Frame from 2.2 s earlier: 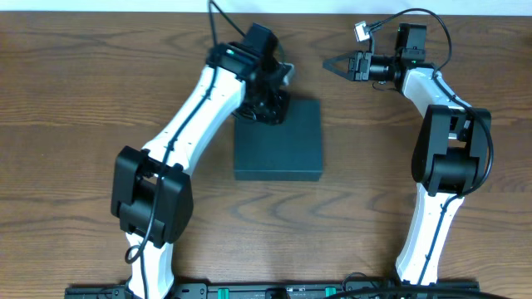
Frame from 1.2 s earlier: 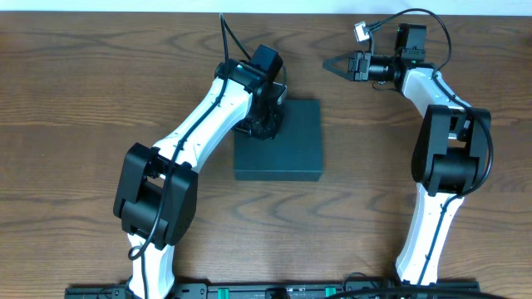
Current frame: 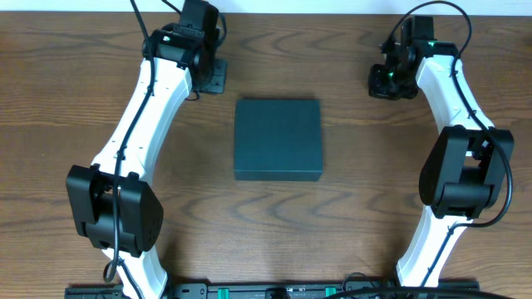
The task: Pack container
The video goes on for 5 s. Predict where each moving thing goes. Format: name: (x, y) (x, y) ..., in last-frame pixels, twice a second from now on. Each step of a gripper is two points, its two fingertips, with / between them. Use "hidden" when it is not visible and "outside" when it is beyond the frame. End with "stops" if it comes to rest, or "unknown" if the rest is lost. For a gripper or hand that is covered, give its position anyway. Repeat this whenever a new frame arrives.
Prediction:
robot's left gripper: (199, 80)/(209, 81) (144, 78)/(174, 77) (135, 79)/(178, 76) stops
robot's right gripper: (372, 92)/(374, 92) (372, 99)/(409, 102) (372, 99)/(410, 102) (372, 99)/(410, 102) (372, 98)/(410, 101) (372, 50)/(426, 47) (445, 48)/(526, 42) (409, 132)/(462, 134) (404, 145)/(448, 152) (391, 152)/(437, 155) (379, 158)/(425, 156)

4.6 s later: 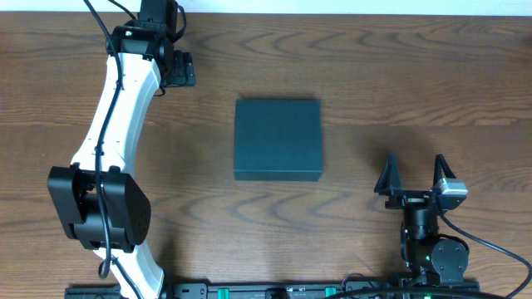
robot's left gripper: (135, 79)/(178, 76) (135, 79)/(178, 76) (135, 79)/(178, 76) (135, 79)/(178, 76) (135, 79)/(178, 76) (135, 79)/(178, 76) (108, 49)/(159, 40) outside/(32, 25) (31, 134)/(81, 106) (77, 170)/(112, 147) (92, 175)/(125, 154)
robot's right gripper: (391, 152)/(437, 154) (376, 160)/(423, 156) (371, 164)/(417, 157) (371, 164)/(418, 158) (367, 169)/(412, 163) stops

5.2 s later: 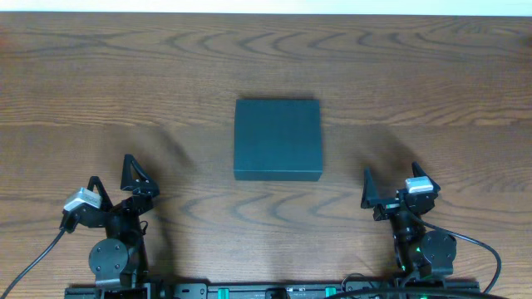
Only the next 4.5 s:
robot's left gripper: (97, 177)/(128, 157) (102, 179)/(132, 159) (111, 180)/(141, 161) (116, 175)/(158, 164) (118, 173)/(163, 166) stops

